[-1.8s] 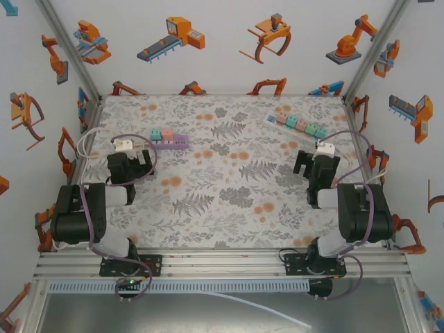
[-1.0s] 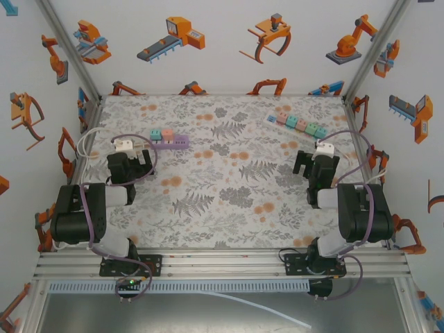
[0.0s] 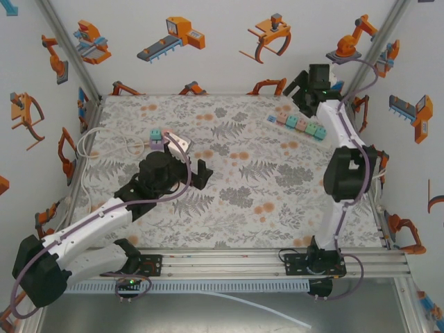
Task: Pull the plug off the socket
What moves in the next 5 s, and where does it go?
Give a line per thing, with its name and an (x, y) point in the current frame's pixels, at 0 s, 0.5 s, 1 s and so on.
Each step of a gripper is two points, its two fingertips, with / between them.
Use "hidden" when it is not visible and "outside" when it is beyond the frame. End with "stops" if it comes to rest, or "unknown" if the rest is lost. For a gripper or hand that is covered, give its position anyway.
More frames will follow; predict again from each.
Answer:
white power strip: (299, 132) (299, 133) (280, 158) (263, 186) (263, 185) (254, 191) (232, 204) (221, 211) (214, 214) stops
teal plug: (321, 133) hidden hidden (285, 171) (286, 170) (278, 176) (257, 189) (246, 198) (239, 204) stops
green plug: (311, 128) (311, 130) (293, 151) (276, 173) (277, 173) (268, 179) (246, 193) (234, 201) (228, 207) stops
pink plug: (301, 125) (300, 126) (283, 152) (267, 178) (267, 178) (258, 184) (234, 198) (223, 205) (216, 210) stops
teal plug: (291, 121) (291, 123) (272, 152) (257, 182) (257, 182) (247, 188) (223, 202) (211, 209) (203, 213) stops
pink plug: (282, 118) (281, 119) (261, 152) (246, 187) (245, 187) (235, 192) (212, 206) (199, 212) (191, 216) stops
robot's left gripper: (191, 149)/(212, 162) (186, 152)/(207, 165) (182, 156)/(204, 168) (187, 160)/(209, 163) (209, 167)/(229, 166) (205, 173)/(225, 170) (182, 176)/(201, 170) (164, 208)/(177, 198) (161, 213)/(170, 205) (159, 214)/(172, 206) (164, 216)/(175, 210)
robot's right gripper: (295, 86)/(308, 100) (289, 94)/(300, 107) (277, 115)/(289, 128) (243, 144)/(258, 156) (298, 143)/(315, 157) (292, 158)/(304, 168) (266, 175)/(278, 185) (257, 185)/(268, 196) (251, 173)/(270, 174) (239, 208)/(241, 189) (229, 208)/(227, 197)

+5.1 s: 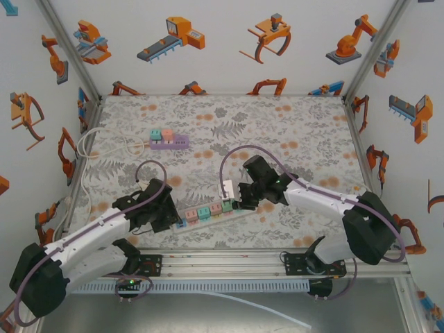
teal plug: (239, 203) (240, 202) (241, 201) (243, 202) hidden (239, 160) (251, 165) (253, 170) (253, 174) stops
pink plug: (191, 216) (193, 214) (195, 212) (196, 210) stops
robot's left gripper: (166, 216)/(176, 211) (169, 214)/(179, 209) (170, 211)/(180, 207) (171, 210)/(181, 205) (169, 205)/(180, 201) (170, 184)/(183, 182) (188, 172)/(202, 181) (192, 172)/(206, 184) (191, 172)/(205, 183) (189, 174)/(205, 185) (173, 177)/(194, 182)
robot's right gripper: (228, 207)/(227, 198) (230, 205)/(229, 197) (232, 203)/(231, 195) (233, 205)/(232, 197) (234, 198)/(233, 189) (228, 158)/(234, 153) (259, 148)/(265, 151) (256, 157)/(261, 160) (256, 160)/(264, 165) (263, 159)/(273, 163) (258, 147)/(268, 142)

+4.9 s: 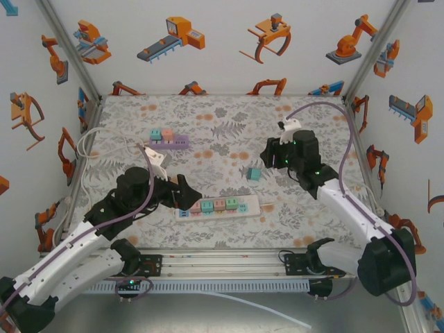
green plug: (232, 203) (232, 203) (232, 203) (232, 203) (232, 203) (232, 201) hidden (230, 187) (242, 164) (259, 176) (255, 183)
robot's left gripper: (179, 176)/(198, 183) (153, 185)/(177, 183) (154, 197)/(178, 193) (163, 200)/(181, 197) (168, 199)/(182, 196) (170, 199)/(183, 197) (170, 198)/(184, 197) (168, 197)/(184, 196) (172, 182)/(192, 184) (195, 179)/(209, 193) (197, 180)/(210, 197)
robot's right gripper: (263, 144)/(274, 142) (235, 189)/(238, 175) (225, 208)/(223, 195) (223, 208)/(222, 198) (222, 206)/(221, 198) (221, 203)/(221, 196) (221, 197)/(221, 189) (220, 185)/(221, 177) (239, 149)/(245, 146) (266, 160)/(272, 163) (262, 169)/(266, 173)

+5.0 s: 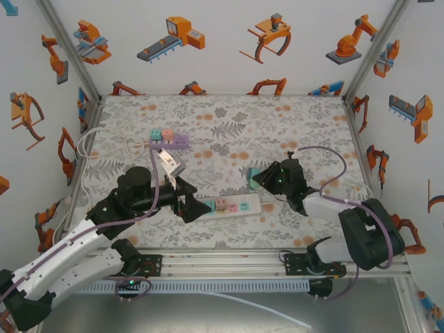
pink plug: (221, 204) (221, 204) (221, 204) (221, 204) (221, 204) (221, 204) (221, 204) (221, 204) (221, 203) (220, 200) (219, 195)
robot's left gripper: (197, 180)/(210, 197) (195, 180)/(209, 196) (187, 177)/(204, 191) (172, 174)/(193, 186) (164, 178)/(188, 185) (160, 188)/(183, 188) (165, 198)/(185, 197) stops
robot's right gripper: (261, 169)/(266, 173) (258, 171)/(263, 175) (263, 172)/(270, 177) (260, 149)/(269, 150) (224, 183)/(229, 171) (213, 204)/(212, 191) (212, 208)/(212, 198) (211, 206)/(211, 198) (211, 205)/(210, 198) (210, 204)/(210, 197) (208, 197)/(208, 189)

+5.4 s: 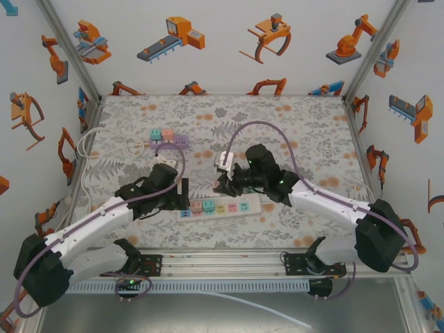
pink plug: (218, 186) (232, 176) (247, 165) (254, 161) (253, 164) (254, 165) (255, 165) hidden hidden (255, 165) (255, 165)
robot's left gripper: (169, 190)/(188, 191) (181, 177)/(197, 185) (188, 177)/(203, 193) (188, 179)/(202, 195) (187, 179)/(202, 195) (185, 178)/(201, 193) (172, 177)/(192, 188) (158, 183)/(182, 187) (154, 190)/(178, 191) (158, 199)/(182, 198) (162, 202)/(185, 200)
robot's right gripper: (210, 184)/(212, 176) (236, 147)/(242, 145) (264, 140)/(269, 144) (263, 147)/(267, 151) (261, 150)/(266, 155) (264, 155)/(270, 162) (266, 143)/(273, 147) (230, 163)/(236, 155) (206, 199)/(206, 188) (202, 209)/(201, 198) (202, 208)/(201, 199)

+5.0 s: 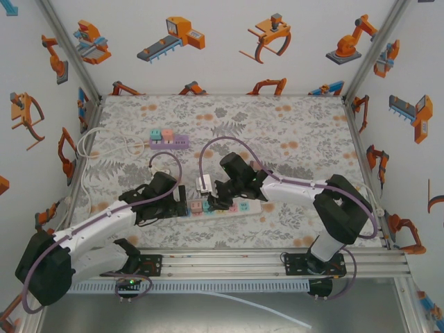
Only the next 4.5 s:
teal plug: (208, 205) (208, 205) (208, 205) (207, 202) (205, 195) (221, 166) (247, 149) (257, 150) (255, 156) (255, 157)
robot's left gripper: (162, 202)/(185, 200) (163, 203)/(186, 201) (164, 202)/(187, 201) (164, 202)/(186, 200) (163, 201)/(185, 200) (161, 192)/(185, 192) (172, 181)/(191, 189) (181, 182)/(197, 196) stops
robot's right gripper: (202, 208)/(201, 199) (201, 206)/(200, 199) (200, 205)/(200, 197) (201, 203)/(201, 195) (201, 193)/(201, 185) (215, 157)/(220, 151) (259, 133)/(265, 135) (269, 139)/(274, 143) (264, 146)/(268, 150) (264, 146)/(269, 151)

